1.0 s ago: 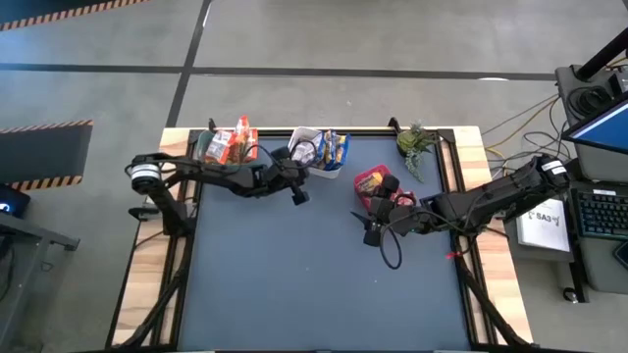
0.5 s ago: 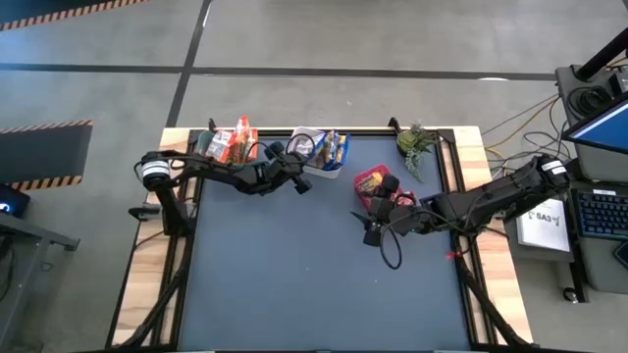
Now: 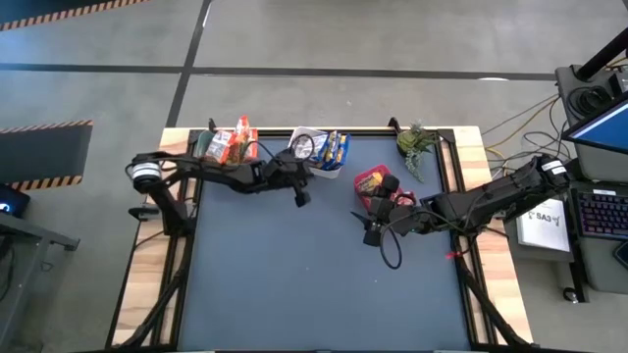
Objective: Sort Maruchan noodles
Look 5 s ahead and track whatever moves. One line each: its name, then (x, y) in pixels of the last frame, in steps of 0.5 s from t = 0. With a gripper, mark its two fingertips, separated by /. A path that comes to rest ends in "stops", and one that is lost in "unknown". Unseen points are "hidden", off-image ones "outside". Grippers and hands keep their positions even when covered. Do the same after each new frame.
robot's left gripper: (314, 176)/(314, 176) (300, 155)/(300, 155) (311, 158)/(311, 158) (312, 159)/(312, 159) (293, 186)/(293, 186) (254, 186)/(254, 186) (240, 183)/(240, 183) (242, 187)/(242, 187) (247, 195)/(247, 195) stops
robot's right gripper: (351, 211)/(356, 195) (351, 211)/(356, 195) (351, 210)/(356, 194) (351, 210)/(356, 193) (353, 212)/(357, 195) (369, 209)/(373, 192) (384, 204)/(388, 188) (394, 201)/(398, 185) (403, 203)/(406, 187) stops

